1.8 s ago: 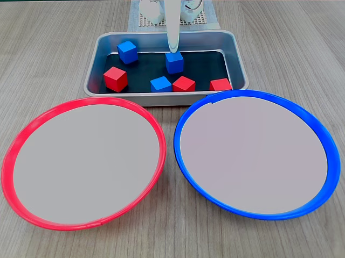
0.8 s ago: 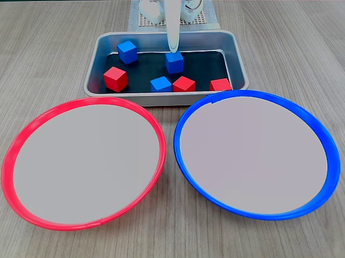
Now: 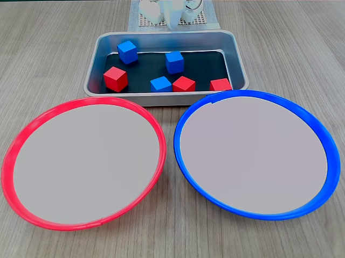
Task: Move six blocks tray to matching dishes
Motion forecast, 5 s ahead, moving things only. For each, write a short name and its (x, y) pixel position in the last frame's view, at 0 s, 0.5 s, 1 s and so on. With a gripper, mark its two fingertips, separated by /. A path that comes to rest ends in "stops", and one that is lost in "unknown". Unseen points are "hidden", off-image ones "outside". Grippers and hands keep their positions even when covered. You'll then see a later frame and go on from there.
blue cube: (174, 62) (174, 62) (174, 56) (202, 89) (229, 123) (257, 156) (257, 156) (258, 158) (260, 162) (262, 166) (262, 166)
blue cube: (161, 88) (161, 88) (161, 88) (161, 88) (161, 88) (161, 88) (161, 81) (174, 93) (207, 130) (234, 161) (234, 161)
white robot gripper: (170, 28)/(174, 27) (162, 41)/(171, 55) (164, 53)/(174, 62) (157, 54)/(169, 66) (149, 55)/(165, 69) (141, 56)/(160, 72) (148, 66)/(164, 80) (161, 72)/(176, 83) (186, 75)/(198, 80) (202, 77)/(213, 79) (186, 78)/(200, 83)

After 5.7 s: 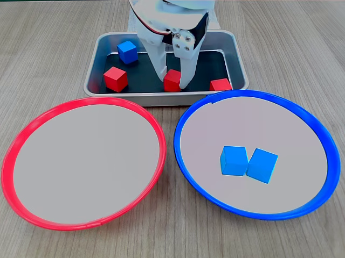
red cube: (174, 82) (137, 117) (100, 152) (86, 179) (86, 179) (86, 179) (87, 179) (89, 181) stops
red cube: (115, 79) (115, 79) (115, 79) (115, 79) (115, 79) (122, 75) (142, 70) (118, 138) (109, 164) stops
white robot gripper: (163, 81)/(182, 88) (124, 105)/(142, 112) (85, 129)/(101, 136) (91, 51)/(104, 55) (98, 63)/(124, 73) (112, 69)/(135, 80) (128, 58)/(148, 68) (97, 87)/(107, 94) (102, 64)/(111, 68) (124, 21)/(137, 26) (116, 40)/(134, 50)

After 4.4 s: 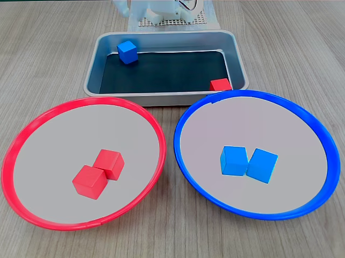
blue cube: (262, 166) (262, 166) (262, 166) (262, 166) (262, 166) (275, 170) stops
blue cube: (234, 161) (234, 161) (234, 161) (234, 161) (234, 161) (238, 170) stops
blue cube: (127, 52) (127, 52) (129, 52) (153, 59) (231, 87) (253, 148) stops
red cube: (220, 89) (220, 89) (220, 89) (220, 89) (220, 89) (220, 89) (220, 89) (219, 87) (217, 85) (215, 83) (183, 45)
white robot gripper: (126, 17)/(138, 21) (117, 36)/(135, 46) (117, 49)/(135, 59) (142, 62)/(161, 69) (215, 92)/(244, 98) (178, 57)/(188, 57) (202, 47)/(220, 60) (203, 57)/(220, 70) (203, 67)/(219, 81) (204, 77)/(218, 91) (171, 41)/(189, 52)

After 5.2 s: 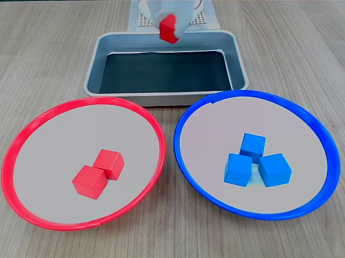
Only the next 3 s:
red cube: (171, 29) (92, 110) (78, 164) stops
white robot gripper: (158, 27)/(177, 37) (77, 108)/(95, 119) (100, 49)/(106, 49) (128, 49)/(131, 51) (155, 49)/(157, 52) (160, 49)/(161, 53) (160, 49)/(161, 53)

